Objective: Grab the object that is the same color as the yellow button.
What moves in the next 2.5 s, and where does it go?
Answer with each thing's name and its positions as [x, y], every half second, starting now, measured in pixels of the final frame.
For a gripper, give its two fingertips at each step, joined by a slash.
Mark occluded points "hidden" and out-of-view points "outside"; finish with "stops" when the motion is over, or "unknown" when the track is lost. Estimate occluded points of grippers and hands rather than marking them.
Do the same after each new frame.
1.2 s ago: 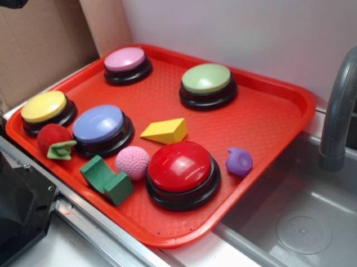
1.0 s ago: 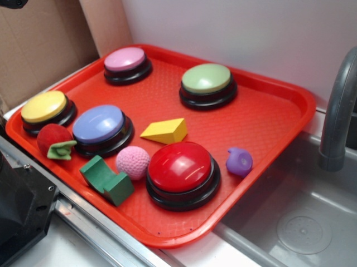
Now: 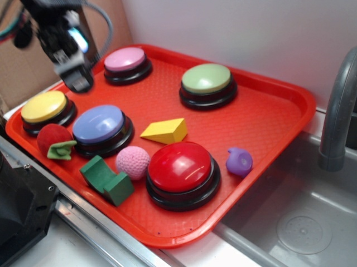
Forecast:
yellow wedge block: [167, 131] [167, 131] [169, 131] [174, 131] [177, 131] [170, 88]
robot gripper: [84, 91]/[88, 52] [121, 127]/[138, 94] [147, 148]/[170, 118] [154, 151]/[175, 122] [159, 150]/[175, 125] [156, 106]/[167, 86]

